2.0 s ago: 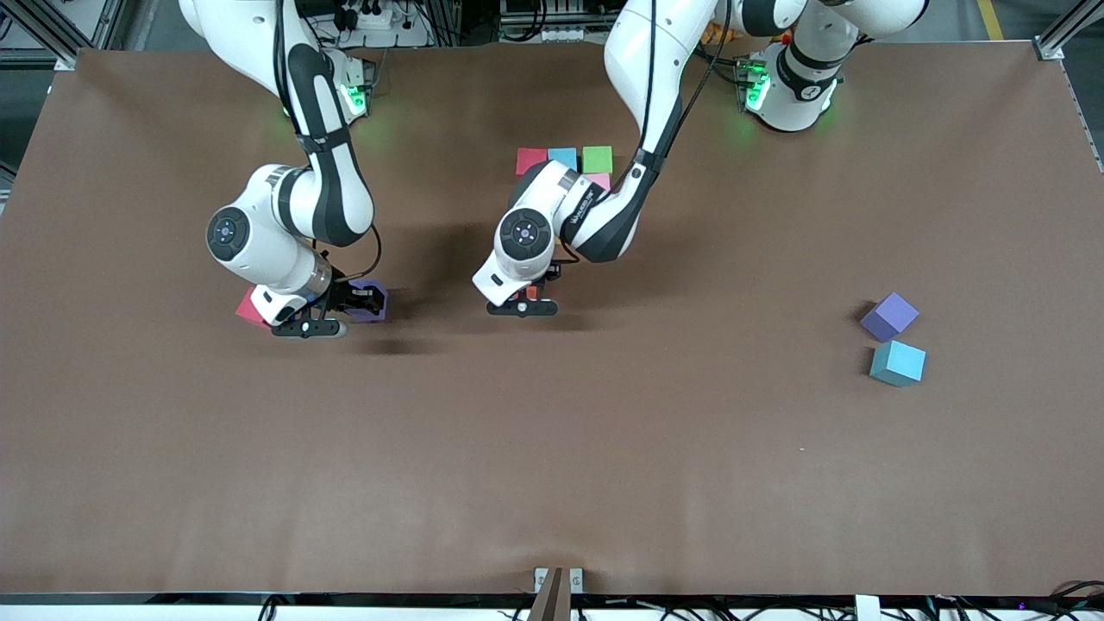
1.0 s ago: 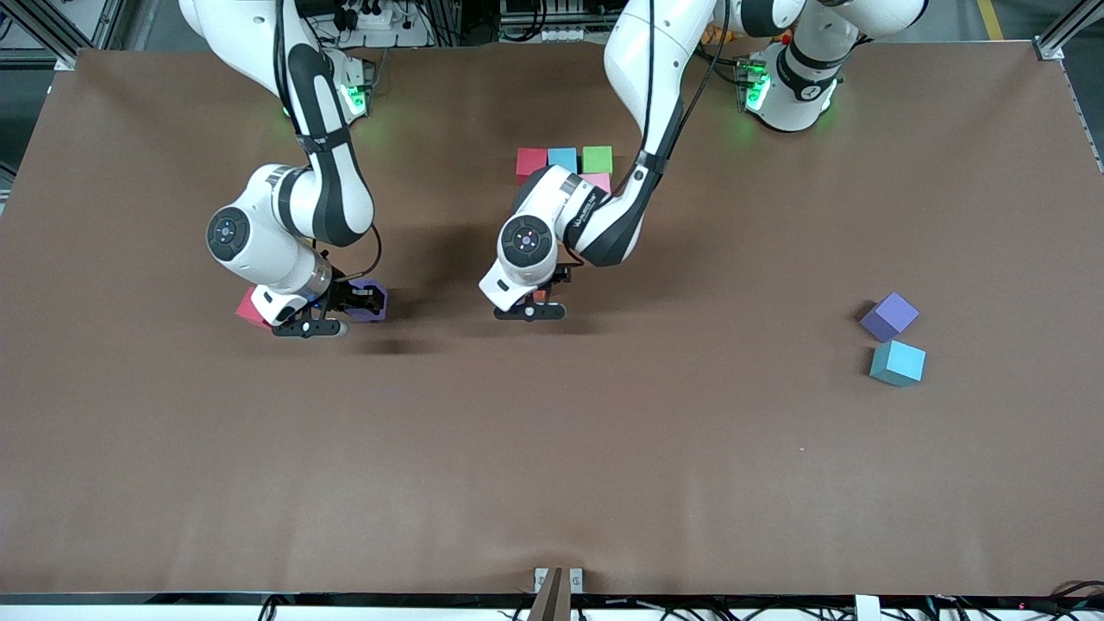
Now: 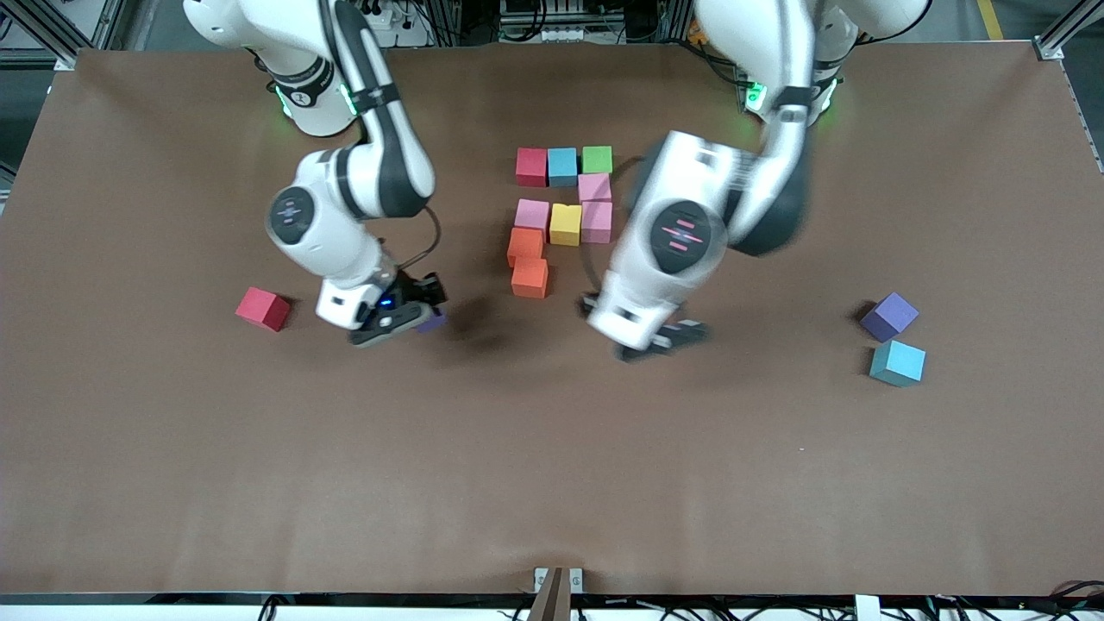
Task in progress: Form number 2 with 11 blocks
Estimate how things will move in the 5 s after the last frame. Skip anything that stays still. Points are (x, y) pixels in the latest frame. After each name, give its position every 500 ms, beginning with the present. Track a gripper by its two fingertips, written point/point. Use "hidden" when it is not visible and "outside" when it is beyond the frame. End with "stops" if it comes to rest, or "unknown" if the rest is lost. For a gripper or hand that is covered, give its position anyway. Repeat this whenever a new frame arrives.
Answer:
purple block: (428, 314) hidden hidden hidden (554, 281) (554, 281) (554, 281) (554, 281) hidden (554, 281) (554, 281)
robot's left gripper: (595, 312)/(646, 298) (736, 345)/(790, 324) (814, 358)/(870, 343) (823, 343)/(876, 337) (878, 339)/(932, 345) (881, 354)/(932, 366) (885, 358)/(936, 374) (892, 360)/(943, 378) (885, 359)/(934, 376) (882, 359)/(925, 373) (876, 362)/(907, 372)
robot's right gripper: (413, 323)/(437, 312) (534, 308)/(553, 289) (592, 295)/(599, 272) (583, 299)/(586, 275) (568, 291)/(570, 268) (564, 291)/(566, 267) (562, 294)/(564, 270) (560, 304)/(564, 262) (540, 302)/(547, 257) (414, 336)/(445, 291) (213, 322)/(263, 292)

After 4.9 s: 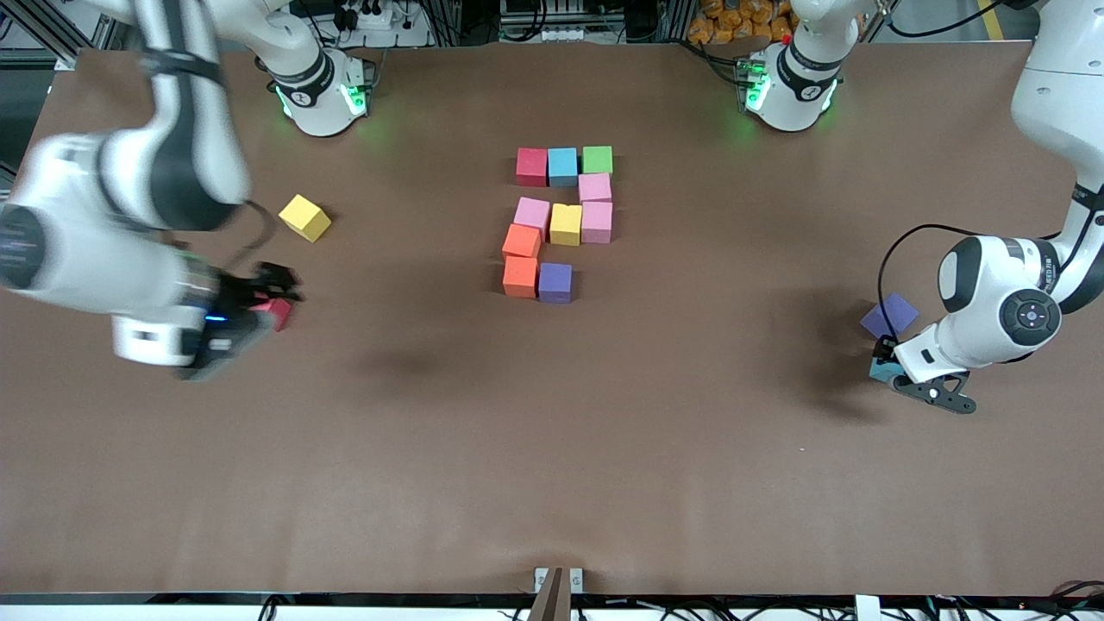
light blue block: (892, 364) (833, 367) (754, 349) (683, 325) (639, 309) (609, 300) (595, 294) (592, 285) stops
robot's left gripper: (884, 362)/(915, 372) (821, 367)/(851, 371) (745, 355)/(772, 344) (671, 331)/(690, 309) (633, 322)/(642, 295) (610, 312)/(612, 284) (598, 309)/(597, 282) (591, 296)/(592, 269) stops
robot's right gripper: (259, 334)/(305, 298) (121, 273)/(183, 263) (100, 241)/(165, 238) (99, 232)/(164, 227) (95, 233)/(162, 228) (86, 235)/(156, 229) (39, 230)/(115, 227) (31, 230)/(106, 227) (33, 227)/(108, 224) (33, 227)/(108, 224) (39, 220)/(114, 217)

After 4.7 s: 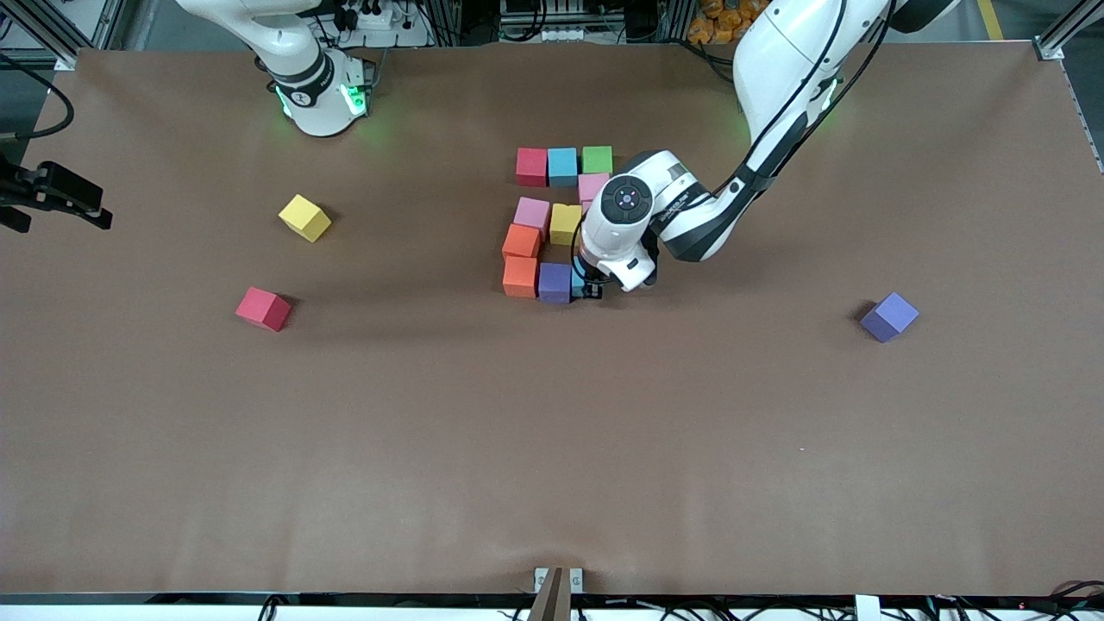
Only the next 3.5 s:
robot's left gripper: (588, 290)/(588, 264) (590, 298)/(593, 262) (575, 293)/(586, 254) (578, 275)/(597, 236) (645, 300)/(679, 265) (730, 309)/(781, 285) (879, 297)/(943, 283) (958, 243)/(1028, 229)
robot's right gripper: (33, 227)/(109, 224) (43, 216)/(117, 213) (55, 211)/(126, 212) stops

